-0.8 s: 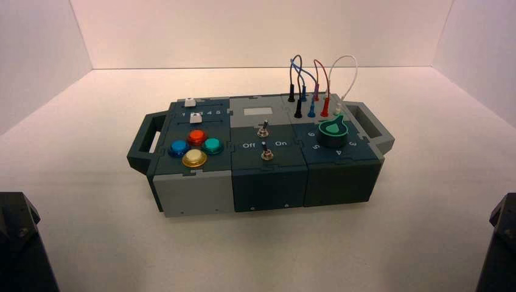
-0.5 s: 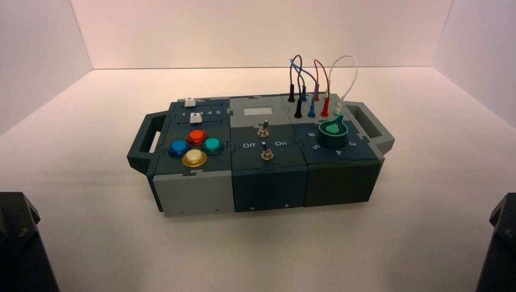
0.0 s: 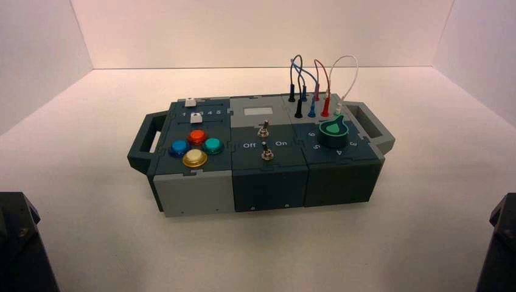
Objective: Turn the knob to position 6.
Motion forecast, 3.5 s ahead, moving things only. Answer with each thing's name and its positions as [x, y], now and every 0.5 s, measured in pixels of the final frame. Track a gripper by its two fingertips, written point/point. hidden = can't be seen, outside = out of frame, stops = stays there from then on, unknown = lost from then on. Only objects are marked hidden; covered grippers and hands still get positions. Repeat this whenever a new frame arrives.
left gripper: outside [141, 8]/[144, 6] [171, 40]/[175, 38] [191, 75]/[196, 73] [201, 91]/[206, 89] [203, 94]/[208, 92] stops
right gripper: outside [414, 10]/[418, 12] [378, 77]/[382, 79] [358, 113]/[363, 115] [348, 124]/[352, 126] [334, 121]/[340, 124] [320, 119]/[325, 121] [318, 119]/[323, 121]

